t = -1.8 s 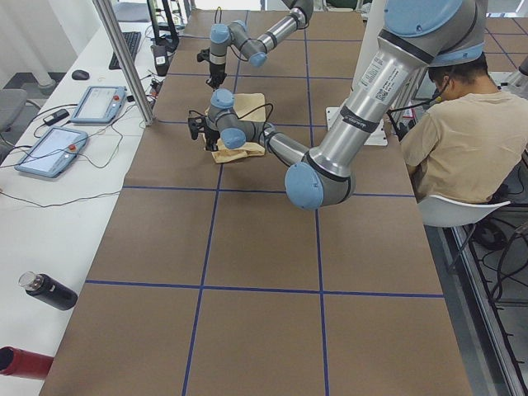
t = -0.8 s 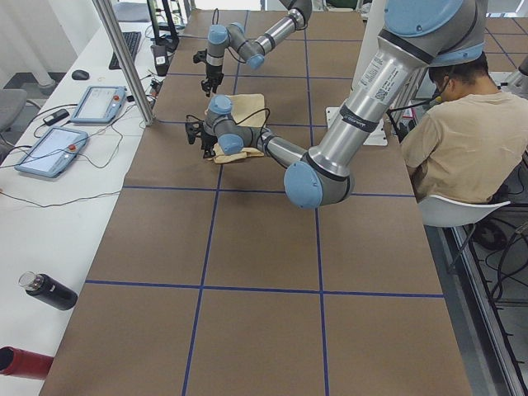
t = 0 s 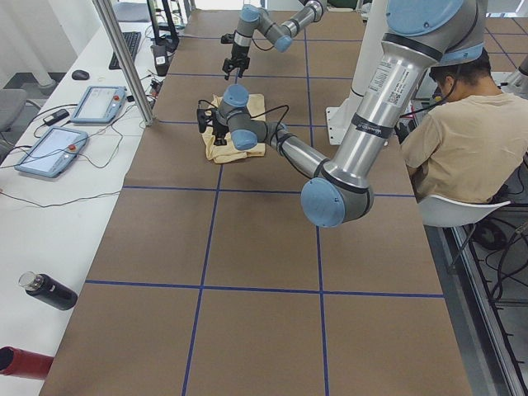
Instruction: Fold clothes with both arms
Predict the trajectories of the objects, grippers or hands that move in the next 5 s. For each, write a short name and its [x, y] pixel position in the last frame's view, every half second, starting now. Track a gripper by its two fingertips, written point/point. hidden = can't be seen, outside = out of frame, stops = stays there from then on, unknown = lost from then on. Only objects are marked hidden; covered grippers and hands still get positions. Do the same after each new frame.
pale yellow garment: [236, 127] [236, 127] [236, 127] [236, 127] [236, 127] [236, 127] [238, 126] [243, 123] [248, 120] [264, 115] [279, 111]
robot's left gripper: [216, 144]/[214, 135] [218, 143]/[217, 133] [215, 143]/[215, 134] [214, 144]/[214, 135] [214, 143]/[214, 134] [213, 144]/[213, 135] [213, 144]/[213, 135] [213, 145]/[213, 135] [215, 139]/[215, 131] [230, 130]/[230, 119] [249, 127]/[248, 115]
robot's right gripper: [227, 81]/[239, 78] [241, 90]/[254, 89] [253, 94]/[266, 94] [257, 97]/[268, 96] [256, 97]/[266, 96] [254, 95]/[264, 95] [254, 96]/[262, 96] [258, 95]/[259, 95] [276, 88]/[276, 88] [313, 89]/[313, 89] [321, 92]/[326, 88]

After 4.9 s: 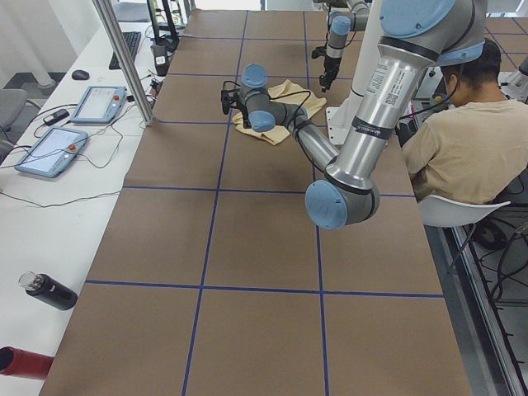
pale yellow garment: [279, 111] [279, 111] [279, 111] [279, 111] [279, 111] [278, 112] [269, 120] [260, 128] [252, 135] [247, 139] [247, 139]
robot's left gripper: [245, 127]/[244, 115] [268, 132]/[266, 121] [275, 145]/[274, 136] [274, 145]/[273, 137] [274, 146]/[273, 138] [275, 144]/[275, 141] [274, 142]/[274, 141] [238, 147]/[238, 146] [203, 152]/[203, 150] [200, 145]/[201, 137] [208, 139]/[210, 131]
robot's right gripper: [324, 92]/[327, 90] [296, 83]/[308, 79] [263, 74]/[277, 72] [257, 75]/[271, 73] [257, 75]/[270, 73] [257, 75]/[270, 72] [256, 75]/[270, 72] [255, 74]/[268, 71] [255, 81]/[268, 79] [266, 98]/[279, 96] [278, 114]/[290, 112]

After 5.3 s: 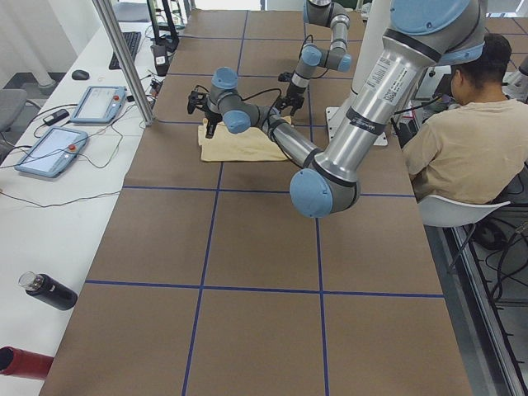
pale yellow garment: [247, 139] [247, 139] [247, 139] [247, 139] [248, 139] [249, 138] [251, 136] [256, 135] stops
robot's left gripper: [208, 138]/[210, 129] [209, 136]/[211, 128] [209, 135]/[211, 126] [209, 133]/[211, 124] [210, 132]/[212, 123] [211, 130]/[213, 121] [230, 126]/[229, 116] [269, 135]/[265, 126] [293, 146]/[287, 136] [304, 148]/[297, 140] [306, 151]/[300, 143]
robot's right gripper: [278, 117]/[291, 115] [278, 119]/[290, 117] [278, 120]/[289, 118] [279, 120]/[288, 119] [282, 121]/[283, 120] [283, 119]/[283, 119] [290, 113]/[291, 113] [296, 112]/[296, 111] stops

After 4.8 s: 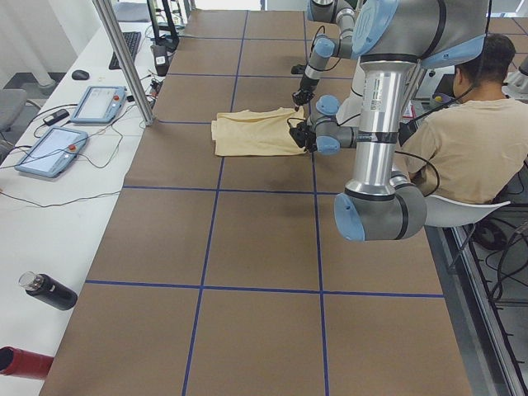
pale yellow garment: [259, 134] [259, 134] [259, 134] [261, 133] [264, 131] [266, 130] [260, 131] [254, 131] [250, 132] [246, 132] [243, 133]
robot's left gripper: [305, 150]/[299, 142] [306, 153]/[301, 146] [304, 150]/[303, 150] [306, 145]/[306, 145] [313, 142]/[313, 141] [315, 128]/[315, 128] [283, 123]/[282, 122] [256, 131]/[256, 131] [234, 135]/[234, 135] [225, 142]/[225, 142] [211, 155]/[209, 150]
robot's right gripper: [297, 111]/[297, 111] [297, 111]/[297, 111] [296, 111]/[297, 111] [297, 108]/[298, 108] [301, 103]/[302, 103] [300, 97]/[301, 97] [272, 92]/[273, 92] [248, 103]/[248, 103] [233, 105]/[234, 105] [228, 108]/[229, 108] [210, 107]/[218, 105]

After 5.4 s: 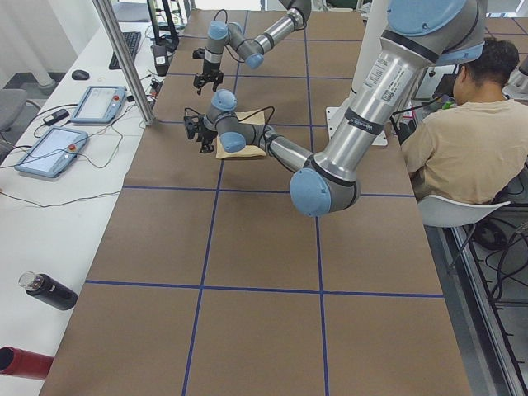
robot's left gripper: [202, 152]/[199, 142] [198, 160]/[200, 149] [189, 198]/[197, 185] [176, 255]/[195, 232] [182, 264]/[200, 239] [204, 267]/[220, 241] [222, 272]/[235, 245] [231, 260]/[242, 233] [233, 260]/[241, 232] [237, 259]/[245, 230] [237, 261]/[245, 232]
robot's right gripper: [200, 95]/[214, 92] [207, 68]/[216, 63] [222, 29]/[225, 22] [240, 10]/[241, 4] [245, 8]/[246, 2] [250, 9]/[251, 3] [259, 8]/[260, 1] stops

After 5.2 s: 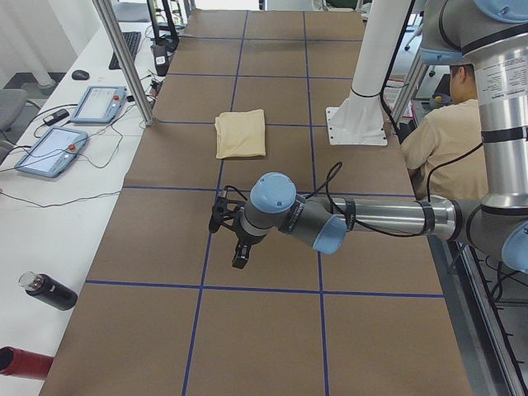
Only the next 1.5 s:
robot's left gripper: [236, 261]/[243, 233] [230, 273]/[237, 245] [234, 274]/[240, 245] [236, 273]/[242, 244]

